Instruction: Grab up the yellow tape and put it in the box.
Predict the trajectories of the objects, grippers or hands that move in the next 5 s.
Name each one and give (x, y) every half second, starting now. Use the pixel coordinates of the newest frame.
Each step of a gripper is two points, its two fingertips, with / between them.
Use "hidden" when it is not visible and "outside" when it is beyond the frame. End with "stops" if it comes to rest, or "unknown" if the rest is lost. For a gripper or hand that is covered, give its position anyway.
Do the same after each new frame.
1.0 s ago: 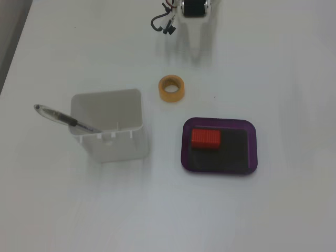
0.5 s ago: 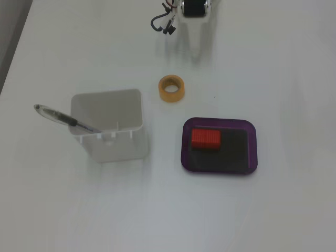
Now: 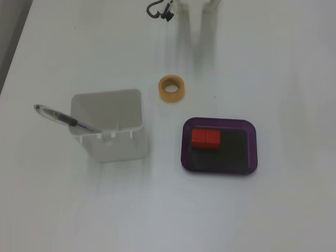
yellow tape roll: (171, 88) (171, 88) (171, 88) (172, 88) (173, 84) (218, 52) (261, 79) (252, 113) (242, 147) stops
gripper: (193, 40)/(193, 40) (192, 51)/(193, 55) (176, 70)/(176, 77) (172, 73)/(172, 80) (174, 76)/(174, 79) (212, 52)/(212, 53) (257, 75)/(257, 75) (245, 130)/(245, 130) (240, 137)/(240, 138) (245, 116)/(250, 122) (229, 1)/(233, 1)

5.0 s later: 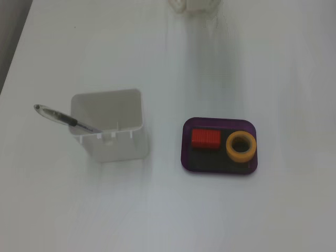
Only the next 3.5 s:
gripper: (229, 1)/(233, 1) outside (191, 40)/(190, 41) (191, 46)/(191, 46) (195, 49)/(195, 49) (198, 50)/(198, 50) stops

